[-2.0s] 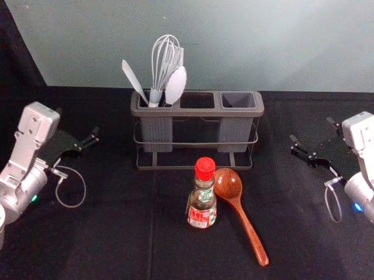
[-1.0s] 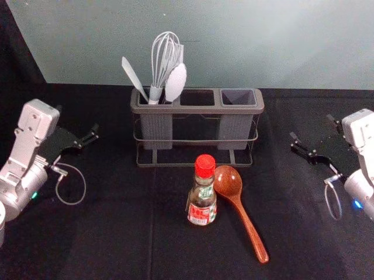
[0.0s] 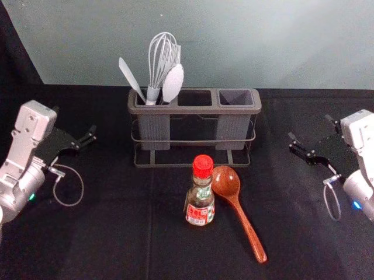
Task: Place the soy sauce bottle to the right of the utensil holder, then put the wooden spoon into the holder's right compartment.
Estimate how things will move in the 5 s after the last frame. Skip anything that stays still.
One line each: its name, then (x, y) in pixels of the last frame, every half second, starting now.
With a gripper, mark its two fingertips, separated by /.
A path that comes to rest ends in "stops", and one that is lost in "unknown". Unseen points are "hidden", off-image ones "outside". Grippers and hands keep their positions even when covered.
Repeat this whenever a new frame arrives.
soy sauce bottle with red cap: (202, 194) (202, 194) (202, 194) (202, 194) (202, 194) (202, 194) (202, 194) (202, 194) (202, 194) (204, 192) (214, 183)
robot's right gripper: (293, 143)/(327, 126) (295, 157)/(331, 137) (291, 173)/(328, 152) (265, 186)/(300, 162) (234, 195)/(267, 168) (206, 191)/(237, 163) (190, 183)/(220, 156) (183, 182)/(212, 155) (182, 179)/(206, 157) (189, 173)/(201, 162) (197, 162)/(209, 151)

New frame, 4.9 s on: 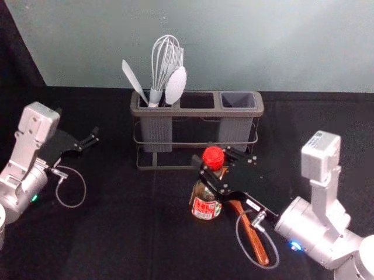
soy sauce bottle with red cap: (208, 185) (240, 174) (258, 161) (276, 148) (284, 138) (280, 131) (276, 129) (274, 130) stops
robot's right gripper: (194, 164)/(206, 153) (228, 153)/(241, 143) (269, 145)/(283, 136) (284, 128)/(297, 121) (282, 117)/(294, 111) (277, 110)/(289, 105) (277, 106)/(288, 102) (273, 105)/(295, 97) (274, 106)/(308, 92) (242, 160)/(276, 141) (227, 176)/(261, 158)

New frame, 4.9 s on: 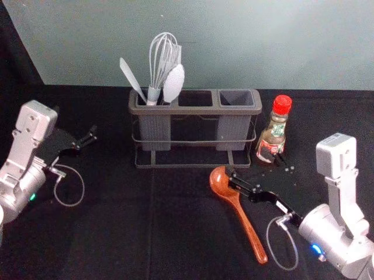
robot's right gripper: (230, 175)/(263, 157) (227, 176)/(261, 157) (223, 178)/(256, 159) (220, 188)/(251, 168) (218, 193)/(248, 173) (213, 195)/(243, 176) (210, 197)/(239, 178) stops

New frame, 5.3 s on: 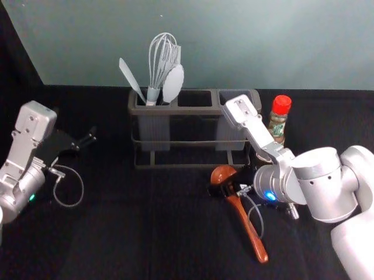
wooden spoon: (238, 206) (241, 202) (254, 191) (267, 165) (274, 146) (276, 142) (277, 137) (271, 113) (255, 72) (241, 37) (238, 35)
robot's right gripper: (211, 194)/(235, 179) (212, 186)/(236, 170) (222, 180)/(247, 159) (238, 145)/(269, 122) (248, 125)/(283, 101) (248, 125)/(284, 100) (247, 125)/(283, 100) (245, 100)/(282, 75) (223, 53)/(258, 25) (210, 19)/outside (212, 15)/outside

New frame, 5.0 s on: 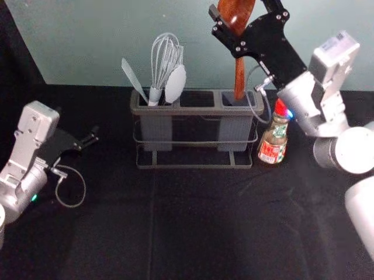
wooden spoon: (238, 35) (237, 52) (235, 68) (232, 81) (231, 90) (229, 99) (225, 99) stops
robot's right gripper: (212, 15)/outside (214, 33)/(249, 9) (215, 48)/(249, 26) (213, 62)/(245, 41) (212, 69)/(244, 48) (210, 72)/(247, 47) (225, 55)/(265, 30) (262, 38)/(306, 13) (291, 48)/(333, 25) (313, 74)/(354, 54) (311, 112)/(349, 95)

